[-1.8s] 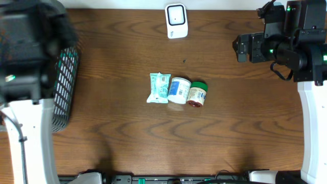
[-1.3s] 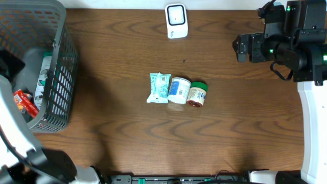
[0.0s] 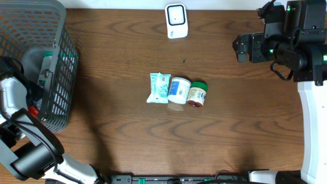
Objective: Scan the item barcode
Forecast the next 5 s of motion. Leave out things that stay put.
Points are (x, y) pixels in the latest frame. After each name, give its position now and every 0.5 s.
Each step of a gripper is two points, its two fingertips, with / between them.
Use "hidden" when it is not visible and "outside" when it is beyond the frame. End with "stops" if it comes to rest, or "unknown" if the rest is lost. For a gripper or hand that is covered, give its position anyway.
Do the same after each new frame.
red stick sachet: (28, 105) (29, 106) (32, 106) hidden (98, 65) (124, 79) (132, 83) (132, 84) (134, 85) (136, 85) (137, 85)
robot's left gripper: (21, 112)/(37, 98) (27, 114)/(39, 103) (33, 108)/(34, 107) outside (83, 62)/(84, 61) (129, 81)/(130, 81) (126, 85)/(141, 83) (133, 75)/(134, 75) (128, 82)/(129, 82) (129, 87)/(129, 87) (130, 82)/(131, 82)

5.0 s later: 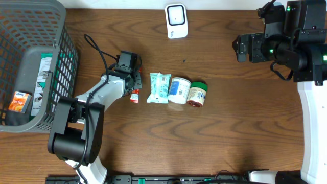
small orange packet: (20, 102) (20, 102) (20, 102) (20, 102) (20, 102) (20, 102) (20, 102) hidden hidden hidden (84, 68)
robot's left gripper: (130, 82)/(131, 82) (135, 83)/(136, 83) (80, 35)/(82, 34) (1, 74)/(15, 59) (11, 98)/(24, 81) (12, 105)/(26, 90) (17, 108)/(30, 93) (22, 103)/(26, 98) (10, 93)/(12, 90) (2, 60)/(4, 56) (88, 57)/(89, 56)

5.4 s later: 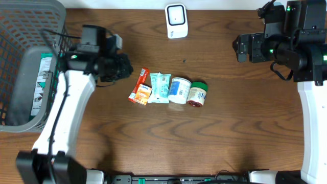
large green and white pouch: (48, 83) (48, 83) (48, 83) (48, 83) (49, 83) (51, 81) (46, 71) (21, 52) (41, 44) (80, 55) (107, 73)
robot's left gripper: (129, 71)/(132, 70) (111, 62)/(127, 58) (13, 51)/(33, 36) outside/(15, 64) (29, 103)/(49, 89) (49, 95)/(60, 84) (57, 83)/(58, 83) (7, 50)/(8, 49) (28, 52)/(29, 51) (104, 70)/(105, 70) (123, 85)/(124, 85)

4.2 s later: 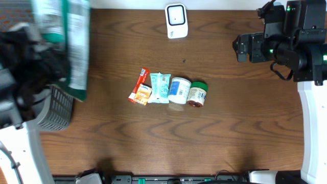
large green and white pouch: (64, 45) (91, 62) (118, 79) (126, 88) (120, 91) (118, 93) stops
robot's left gripper: (67, 56)/(68, 56) (117, 76)/(118, 76) (127, 87)/(128, 86) (119, 82)/(120, 82) (114, 94)/(115, 93) (108, 94)/(125, 87) (94, 80)/(111, 75) (68, 67)/(90, 61) (80, 61)/(104, 55) (82, 63)/(107, 57) (82, 63)/(107, 57)

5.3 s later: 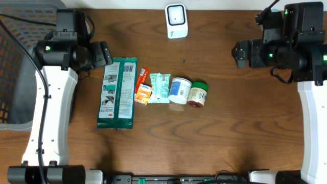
robot's right gripper: (233, 52)/(263, 48) (245, 53)/(250, 53) (227, 65)/(248, 72) (213, 78)/(230, 85) (200, 83)/(215, 90) (203, 65)/(223, 74) (194, 81)/(215, 89) (194, 82)/(215, 89) (194, 86)/(210, 91) (196, 87)/(217, 94) (193, 92)/(213, 99)

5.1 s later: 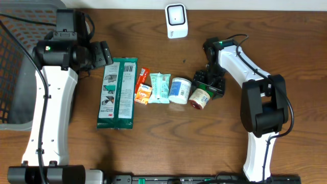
jar with green lid: (201, 97) (201, 96) (202, 96) (202, 96) (204, 95) (204, 94) (204, 94) (204, 94) (206, 96) (208, 99) (209, 98)
robot's right gripper: (194, 92)/(211, 99) (200, 90)/(214, 97) (199, 89)/(216, 97) (196, 90)/(211, 98) (199, 87)/(213, 93) (200, 84)/(213, 89) (204, 80)/(218, 85) (198, 86)/(213, 88) (201, 87)/(215, 88) (198, 89)/(221, 89) (197, 86)/(221, 87)

